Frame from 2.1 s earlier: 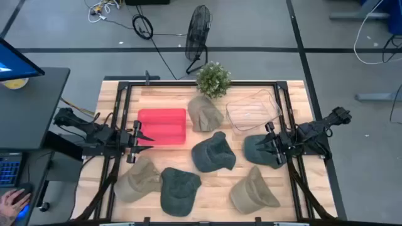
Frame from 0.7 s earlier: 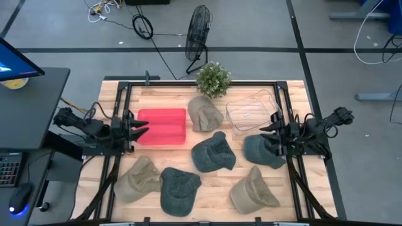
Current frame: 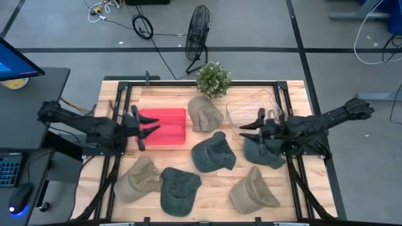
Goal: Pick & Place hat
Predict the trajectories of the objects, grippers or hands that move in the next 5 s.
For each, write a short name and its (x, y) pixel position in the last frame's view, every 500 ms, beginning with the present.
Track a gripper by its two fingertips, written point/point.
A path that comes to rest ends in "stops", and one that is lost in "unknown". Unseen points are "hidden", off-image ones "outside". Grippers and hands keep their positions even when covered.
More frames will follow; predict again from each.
dark green cap: (213, 153) (213, 153) (213, 153) (213, 153) (213, 153) (213, 153) (217, 144) (236, 107) (251, 105) (247, 113) (247, 113)
robot's left gripper: (161, 121)/(162, 126) (173, 137)/(173, 142) stops
robot's right gripper: (238, 134)/(238, 128) (222, 154)/(221, 145) (218, 156)/(218, 149) (213, 151)/(216, 146) (211, 153)/(213, 147) (212, 158)/(214, 153) (213, 153)/(213, 152) (240, 114)/(240, 114) (250, 113)/(250, 113) (246, 121)/(246, 120) (243, 123)/(246, 115)

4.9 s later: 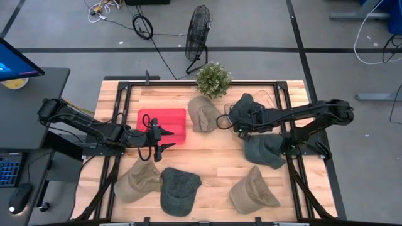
dark teal cap: (264, 151) (264, 151) (264, 151) (264, 151) (264, 151) (264, 151) (262, 152) (262, 152) (261, 148) (252, 135) (251, 116)
robot's left gripper: (174, 134)/(175, 144) (174, 134)/(175, 144) (174, 134)/(175, 143) (178, 134)/(179, 143) (188, 142)/(189, 151) (186, 160)/(186, 168) stops
robot's right gripper: (244, 122)/(247, 116) (237, 123)/(240, 115) (235, 144)/(235, 135) (231, 167)/(231, 157) (233, 177)/(233, 167) (258, 160)/(262, 152) (267, 151)/(273, 145) (262, 155)/(266, 150) (265, 150)/(265, 150) (250, 132)/(250, 132) (248, 106)/(248, 106)

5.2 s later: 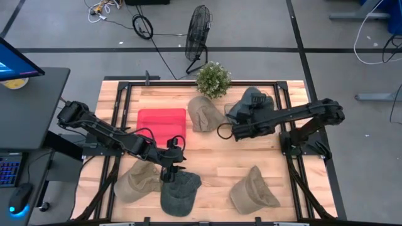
dark green cap: (179, 191) (179, 191) (179, 191) (179, 191) (179, 191) (182, 189) (189, 180) (196, 171) (201, 161) (223, 121) (247, 107)
robot's left gripper: (186, 160)/(185, 168) (186, 159)/(185, 167) (187, 156)/(187, 164) (178, 174)/(176, 183) (174, 189)/(172, 197) (174, 193)/(174, 194) (191, 181)/(191, 181) (193, 170)/(193, 170) (196, 162)/(195, 166) (201, 154)/(201, 162) (190, 136)/(191, 143)
robot's right gripper: (253, 104)/(253, 104) (249, 113)/(249, 113) (247, 118)/(248, 113) (220, 147)/(221, 138) (215, 162)/(215, 153) (210, 168)/(210, 159) (199, 182)/(197, 173) (201, 177)/(200, 171) (202, 171)/(202, 170) (222, 130)/(222, 130) (243, 116)/(244, 116)

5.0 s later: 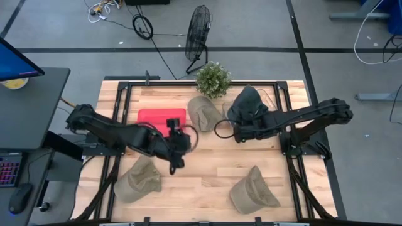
khaki cap: (204, 114) (204, 114) (204, 114) (204, 114) (204, 114) (204, 114) (204, 114) (205, 114) (201, 113) (191, 114) (178, 117)
robot's left gripper: (190, 136)/(191, 143) (175, 113)/(177, 120) (174, 103)/(176, 110) (174, 102)/(176, 109) (188, 104)/(190, 109) (198, 105)/(200, 110) (200, 107)/(202, 111) (200, 112)/(201, 114) (199, 111)/(199, 111) (176, 112)/(176, 112) (153, 119)/(153, 119)
robot's right gripper: (243, 116)/(244, 116) (240, 116)/(240, 116) (242, 120)/(244, 117) (240, 123)/(244, 115) (233, 133)/(236, 125) (231, 135)/(234, 126) stops

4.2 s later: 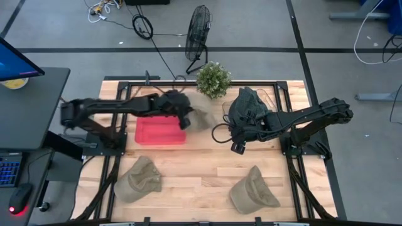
khaki cap: (199, 112) (186, 115) (173, 118) (160, 121) (162, 121) stops
robot's left gripper: (193, 110)/(193, 110) (158, 118)/(158, 118) (161, 119)/(161, 119) (155, 122)/(155, 122) (158, 123)/(160, 123) (172, 131)/(174, 133) (156, 160)/(158, 162) (131, 173)/(135, 176) (124, 176)/(131, 178) (128, 180)/(134, 181) (134, 179)/(140, 181)
robot's right gripper: (231, 135)/(234, 126) (230, 135)/(233, 127) (230, 135)/(233, 127) (230, 135)/(233, 126) (230, 137)/(233, 129) (230, 138)/(233, 129) (230, 138)/(233, 129) (230, 138)/(233, 129) (230, 140)/(232, 132) (229, 140)/(231, 132) (223, 140)/(225, 132)

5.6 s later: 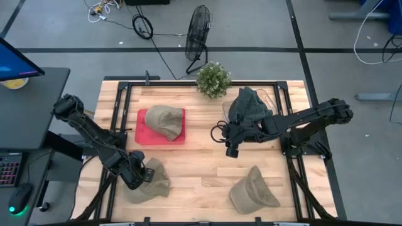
khaki cap: (146, 182) (146, 181) (148, 181) (152, 158) (156, 135) (155, 123) (160, 123) (162, 123) stops
robot's left gripper: (140, 175)/(146, 177) (141, 174)/(145, 176) (145, 175)/(145, 175) (155, 157)/(155, 157) (150, 130)/(150, 130) (154, 118)/(154, 118) (164, 118)/(165, 118) (159, 120)/(163, 124) (169, 119)/(173, 125) (172, 126)/(176, 132) (174, 130)/(178, 136)
robot's right gripper: (220, 139)/(222, 130) (220, 139)/(222, 130) (220, 139)/(222, 130) (220, 139)/(222, 130) (220, 139)/(222, 130) (220, 139)/(222, 130) (220, 139)/(222, 130) (221, 142)/(222, 133) (235, 169)/(236, 160) (250, 186)/(255, 180) (249, 189)/(255, 183)

